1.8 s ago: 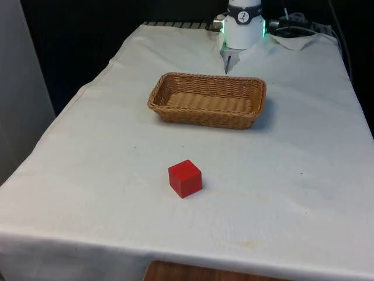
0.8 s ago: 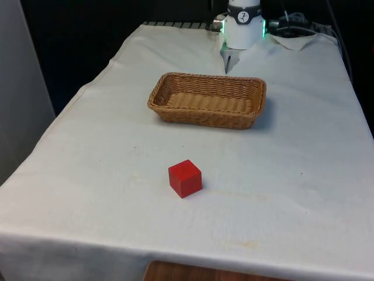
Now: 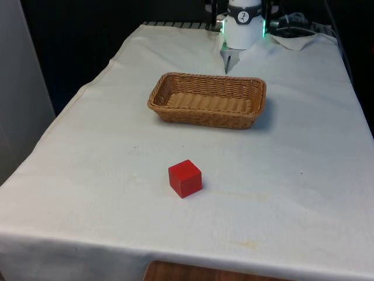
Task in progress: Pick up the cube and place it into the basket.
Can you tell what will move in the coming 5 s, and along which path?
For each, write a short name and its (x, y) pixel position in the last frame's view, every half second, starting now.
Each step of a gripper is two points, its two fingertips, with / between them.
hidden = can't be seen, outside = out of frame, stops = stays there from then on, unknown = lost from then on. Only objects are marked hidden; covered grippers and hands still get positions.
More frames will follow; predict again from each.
black two-finger gripper: (213, 26)/(267, 28) (209, 32)/(262, 36) (205, 39)/(256, 44) (204, 47)/(254, 55) (202, 68)/(251, 78) (203, 93)/(249, 105) (202, 115)/(246, 129) (193, 126)/(233, 142) (185, 136)/(222, 154) (181, 146)/(215, 166) (179, 159)/(211, 182)

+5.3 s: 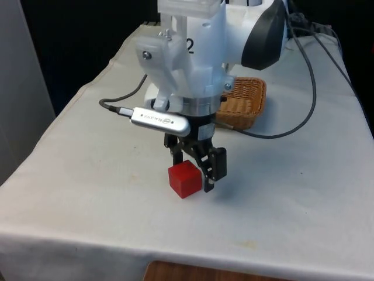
red cube: (185, 179) (185, 179) (185, 179) (184, 176) (183, 165) (181, 147) (180, 128) (181, 110) (183, 90) (187, 80) (189, 75)
black two-finger gripper: (177, 167)/(208, 191) (175, 170)/(201, 191) (173, 173)/(195, 191) (171, 173)/(189, 189) (170, 163)/(188, 178) (167, 145)/(187, 160) (165, 127)/(186, 140) (166, 109)/(188, 122) (168, 91)/(191, 102) (172, 82)/(196, 91) (173, 78)/(198, 86)

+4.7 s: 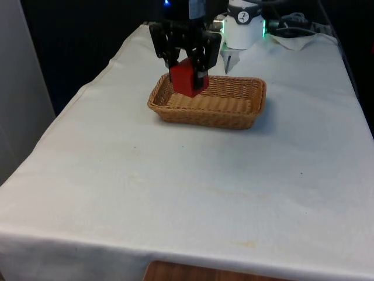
red cube: (189, 78) (188, 74) (193, 64) (198, 56) (217, 55) (219, 50) (216, 43) (214, 39) (211, 35) (204, 35) (198, 38)
black two-finger gripper: (174, 80)/(199, 89) (173, 77)/(198, 84) (178, 68)/(202, 73) (183, 60)/(208, 64) (202, 60)/(228, 63) (205, 56)/(230, 57) (202, 49)/(226, 49) (200, 45)/(224, 45) (198, 41)/(221, 41) (192, 41)/(214, 41) (186, 43)/(208, 44)

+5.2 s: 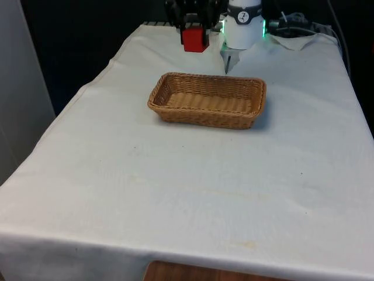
red cube: (196, 39) (198, 43) (201, 49) (203, 58) (205, 69) (206, 78) (206, 87) (206, 95) (206, 96) stops
black two-finger gripper: (184, 44)/(205, 45) (186, 48)/(207, 50) (189, 53)/(210, 56) (192, 62)/(213, 65) (195, 72)/(215, 76) (196, 82)/(216, 86) (196, 91)/(216, 95) (195, 97)/(216, 101) (194, 98)/(216, 102) (190, 96)/(220, 101) (188, 91)/(222, 96)

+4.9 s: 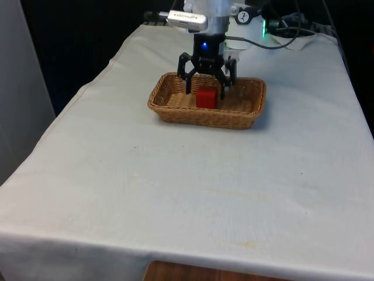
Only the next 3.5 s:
black two-finger gripper: (188, 94)/(222, 99) (188, 81)/(224, 84) (189, 68)/(226, 70) (189, 54)/(227, 56) (189, 48)/(228, 48) (189, 40)/(229, 39) (191, 32)/(232, 30) (192, 28)/(234, 24)

